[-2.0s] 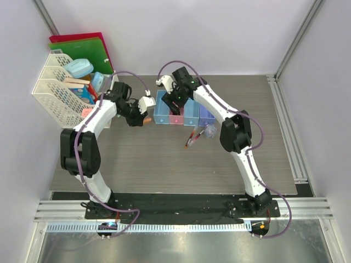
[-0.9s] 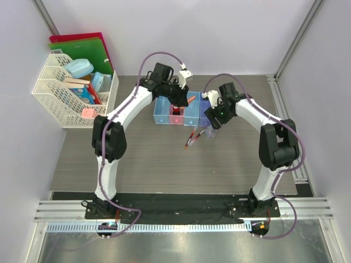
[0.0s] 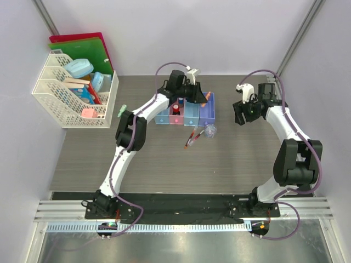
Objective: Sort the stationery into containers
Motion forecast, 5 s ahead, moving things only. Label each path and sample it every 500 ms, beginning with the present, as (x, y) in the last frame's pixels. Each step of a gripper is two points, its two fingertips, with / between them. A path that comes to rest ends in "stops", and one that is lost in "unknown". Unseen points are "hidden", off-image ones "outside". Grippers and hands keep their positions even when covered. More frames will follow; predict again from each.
orange highlighter: (206, 99) (204, 108) (203, 110) (203, 110) hidden hidden hidden (203, 110) stops
green highlighter: (122, 111) (122, 111) (122, 111) (122, 111) hidden (125, 110) (132, 109) (145, 107) (185, 100) (206, 98) (207, 106)
clear tub of paper clips: (210, 130) (210, 130) (210, 130) (208, 132) (206, 134) (211, 133) (220, 123) (228, 115) (234, 122) (235, 126) (229, 126)
left gripper: (205, 102)/(207, 100) (201, 103)/(209, 102) (150, 100)/(160, 82) (132, 124)/(143, 108) (128, 122)/(139, 106) (128, 118)/(138, 105) (132, 114)/(139, 106) (140, 110)/(144, 106) (180, 103)/(183, 101) (202, 101)/(204, 99) (200, 101)/(206, 99)
right gripper: (234, 105)/(240, 125) (233, 105)/(238, 126) (208, 117)/(216, 135) (200, 117)/(208, 134) (197, 118)/(206, 136) (202, 116)/(211, 134) (213, 108)/(220, 126) (224, 101)/(229, 120) (231, 106)/(235, 125) (233, 112)/(237, 131) (228, 121)/(237, 132)

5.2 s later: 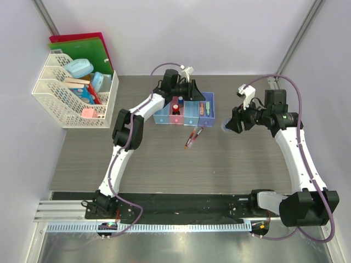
clear tub of paper clips: (227, 125) (221, 117) (216, 112) (211, 114) (201, 121) (198, 125) (198, 131) (197, 131) (197, 131) stops
left gripper: (200, 101)/(206, 99) (191, 128)/(200, 122) (180, 144)/(191, 136) (174, 146)/(186, 137) (179, 150)/(192, 141) (180, 151)/(193, 142) (180, 150)/(193, 140) stops
right gripper: (226, 125)/(237, 133) (221, 117)/(232, 123) (218, 110)/(225, 114) (214, 109)/(218, 112) (203, 115)/(207, 117) (200, 118)/(204, 121) (197, 123)/(202, 126) (196, 124)/(201, 127) stops

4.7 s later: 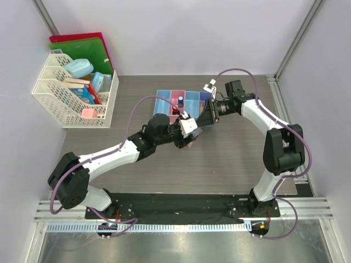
clear tub of paper clips: (195, 130) (194, 130) (190, 130) (187, 130) hidden hidden hidden hidden hidden hidden (157, 155)
left gripper: (182, 148)/(195, 138) (180, 148)/(193, 138) (176, 148)/(190, 137) (174, 147)/(187, 136) (171, 148)/(185, 136) (167, 149)/(181, 140) (164, 151)/(170, 150) (148, 163)/(157, 158) (149, 167)/(158, 160) (154, 170)/(163, 160) (152, 155)/(168, 158)
right gripper: (194, 124)/(199, 127) (193, 124)/(197, 127) (191, 125)/(196, 128) (189, 125)/(193, 128) (187, 127)/(191, 129) (186, 128)/(192, 130) (190, 126)/(196, 128) (198, 117)/(203, 120) (200, 116)/(204, 118) stops

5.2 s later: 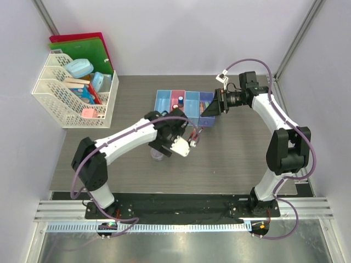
clear tub of paper clips: (157, 155) (157, 155) hidden hidden (158, 153) (160, 147) hidden hidden hidden hidden (162, 108)
left gripper: (150, 145)/(169, 156) (149, 154)/(170, 151) (151, 158)/(171, 152) (151, 159)/(171, 153) (152, 158)/(171, 151) (154, 150)/(172, 142) (157, 115)/(175, 106) (162, 106)/(179, 96) (159, 105)/(176, 97) (160, 110)/(175, 102) (161, 108)/(177, 98)

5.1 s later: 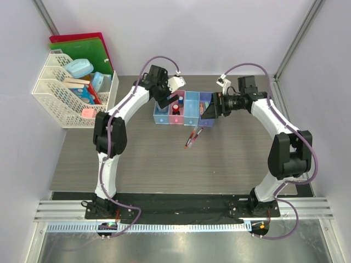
red pen: (196, 137) (196, 137) (196, 137) (195, 138) (196, 138) (201, 142) (205, 146) (208, 118) (200, 100) (191, 95) (189, 101)
left gripper: (161, 108)/(178, 97) (152, 119)/(167, 105) (150, 128)/(166, 114) (148, 137)/(164, 123) (147, 145)/(163, 131) (150, 148)/(165, 134) (166, 152)/(183, 140) (175, 149)/(192, 138) (179, 148)/(196, 137) (180, 149)/(197, 138) (179, 146)/(192, 139)
right gripper: (201, 117)/(208, 119) (197, 128)/(209, 130) (196, 131)/(206, 131) (195, 133)/(203, 133) (194, 135)/(201, 134) (195, 136)/(199, 136) (197, 140)/(200, 139) (202, 110)/(205, 110) (196, 93)/(199, 93) (189, 91)/(193, 92) (188, 95)/(192, 97)

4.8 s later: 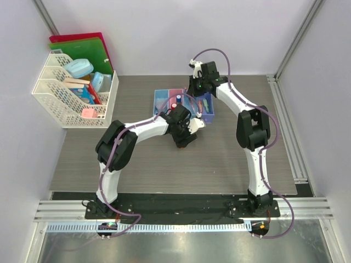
red pen: (189, 100) (190, 103) (190, 105) (190, 106) (190, 107) hidden hidden hidden hidden (190, 107) (190, 107)
orange pen: (184, 137) (192, 139) (194, 136) hidden hidden hidden hidden hidden hidden (190, 91) hidden
left gripper: (180, 147)/(196, 137) (177, 145)/(185, 142) (175, 143)/(181, 140) (171, 139)/(178, 136) (173, 130)/(179, 128) (177, 132)/(183, 128) (178, 133)/(184, 128) (176, 134)/(183, 129) (157, 145)/(178, 141) (150, 146)/(166, 132) (148, 143)/(164, 128)
right gripper: (188, 94)/(191, 96) (188, 97)/(192, 99) (188, 100)/(192, 102) (189, 99)/(195, 100) (192, 104)/(200, 103) (187, 115)/(195, 113) (188, 118)/(195, 116) (189, 117)/(193, 118) (186, 110)/(190, 110) (190, 98)/(193, 99) (190, 103)/(193, 104)

